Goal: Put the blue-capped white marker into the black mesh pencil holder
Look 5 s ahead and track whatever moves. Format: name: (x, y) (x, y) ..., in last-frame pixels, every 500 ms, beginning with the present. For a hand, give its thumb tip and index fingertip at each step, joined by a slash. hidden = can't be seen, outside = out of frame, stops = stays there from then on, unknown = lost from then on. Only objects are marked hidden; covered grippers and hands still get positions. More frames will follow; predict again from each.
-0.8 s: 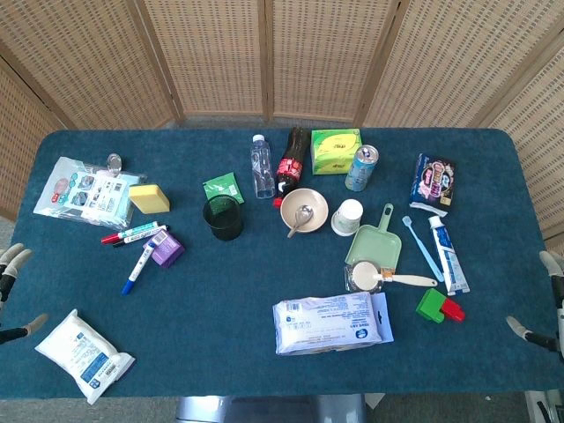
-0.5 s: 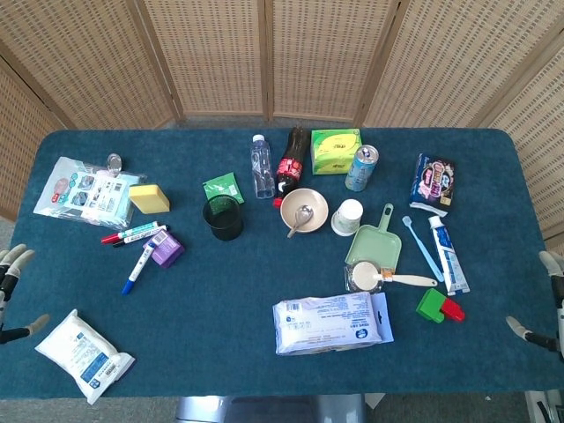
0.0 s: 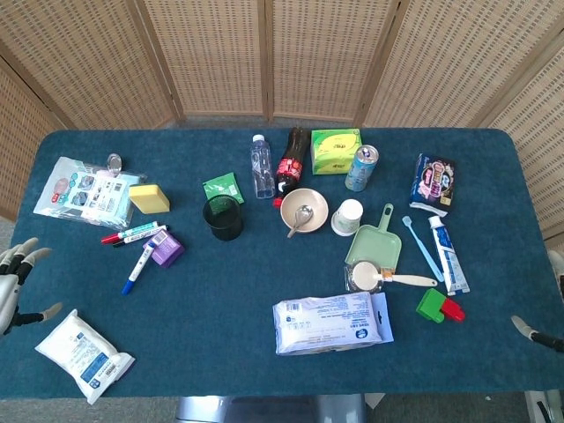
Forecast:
blue-capped white marker: (138, 269) (138, 269) (138, 269) (138, 269) (138, 269) (138, 269) (138, 269) (134, 267) (130, 264) (132, 244) (174, 202)
left robot hand: (61, 304)/(51, 250) (98, 293)/(90, 254) (124, 285)/(117, 257) (133, 283)/(124, 258) (139, 281)/(132, 258) (145, 277)/(140, 258) (145, 273)/(140, 260) (141, 269)/(138, 259) (139, 263)/(133, 251) (139, 244)/(136, 234) (182, 203)/(180, 194)
right robot hand: (512, 317)/(550, 251) (513, 317)/(551, 252) (516, 317)/(555, 252) (519, 317)/(562, 252) (519, 317)/(562, 253) (521, 317)/(562, 252) (523, 316)/(562, 251) (524, 315)/(562, 251) (524, 315)/(562, 251) (522, 315)/(562, 251) (520, 316)/(562, 252)

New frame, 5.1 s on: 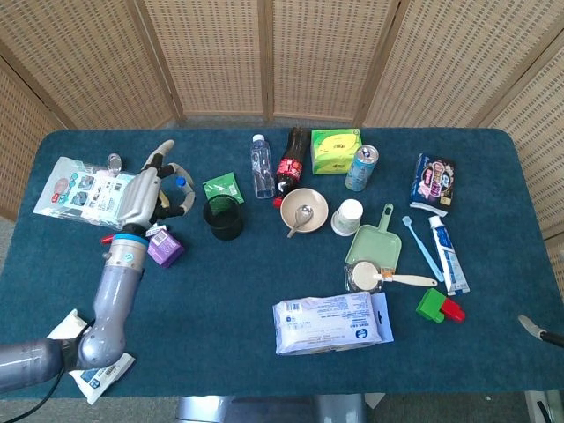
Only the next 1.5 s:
blue-capped white marker: (185, 192) (222, 206) stops
left robot hand: (193, 194)/(191, 184) (227, 204)/(224, 193) (223, 209)/(218, 179) (204, 207)/(195, 160)

